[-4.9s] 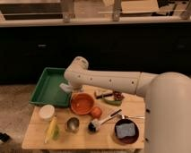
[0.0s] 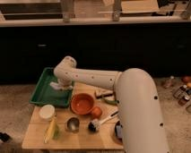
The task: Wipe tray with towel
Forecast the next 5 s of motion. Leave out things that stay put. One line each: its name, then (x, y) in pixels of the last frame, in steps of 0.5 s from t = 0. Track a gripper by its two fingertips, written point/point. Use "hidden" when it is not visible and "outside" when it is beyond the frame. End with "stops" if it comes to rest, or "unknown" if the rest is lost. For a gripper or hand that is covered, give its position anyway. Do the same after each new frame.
white towel: (61, 87) (53, 87) (50, 89) (50, 92) (50, 93) (52, 91) (51, 88) (47, 90) (47, 90) (49, 89) (51, 88)
robot's right gripper: (64, 89)/(63, 88) (57, 89)/(57, 88) (54, 90)/(54, 89) (53, 94)/(53, 93) (53, 96)/(53, 95) (55, 95)/(55, 93) (55, 90)/(55, 89) (51, 91)/(50, 90) (49, 96)/(49, 95) (56, 94)/(56, 93) (57, 90)/(57, 89)

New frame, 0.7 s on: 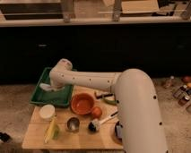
white towel: (50, 88) (50, 90) (50, 92) (51, 92) (52, 90) (50, 89) (45, 91) (48, 90) (50, 88) (52, 88) (52, 89)
robot's right gripper: (55, 90)/(54, 88) (54, 92)/(53, 91) (53, 95)/(53, 94) (54, 96)/(54, 95) (56, 93)/(56, 92) (54, 90)/(53, 89) (49, 94)/(49, 93) (52, 96)/(52, 95) (57, 92)/(57, 91) (55, 90)/(54, 89) (50, 94)/(50, 93)

